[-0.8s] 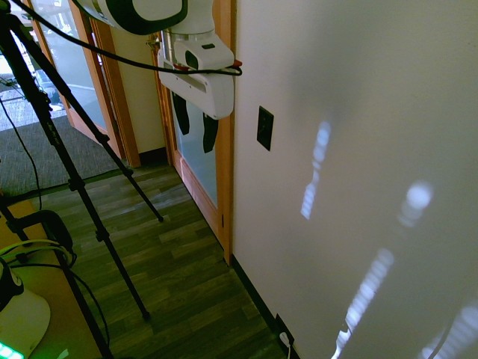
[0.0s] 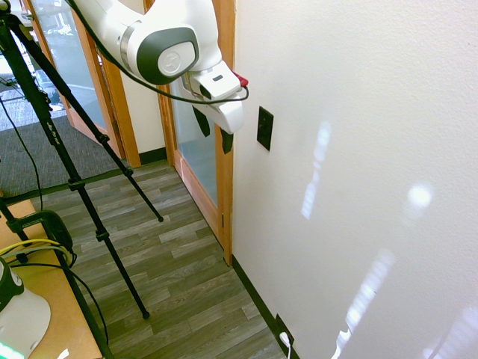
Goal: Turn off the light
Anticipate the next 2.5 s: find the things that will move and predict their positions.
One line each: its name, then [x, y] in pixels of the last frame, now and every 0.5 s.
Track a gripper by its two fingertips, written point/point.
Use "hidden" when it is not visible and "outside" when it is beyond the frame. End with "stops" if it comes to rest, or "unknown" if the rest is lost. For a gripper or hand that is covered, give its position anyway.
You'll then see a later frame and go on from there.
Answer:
gripper: [232, 151]/[215, 137] [262, 133]/[247, 119] [268, 135]/[253, 121] [270, 135]/[260, 125] [267, 131]/[265, 129] [266, 136]/[266, 135]

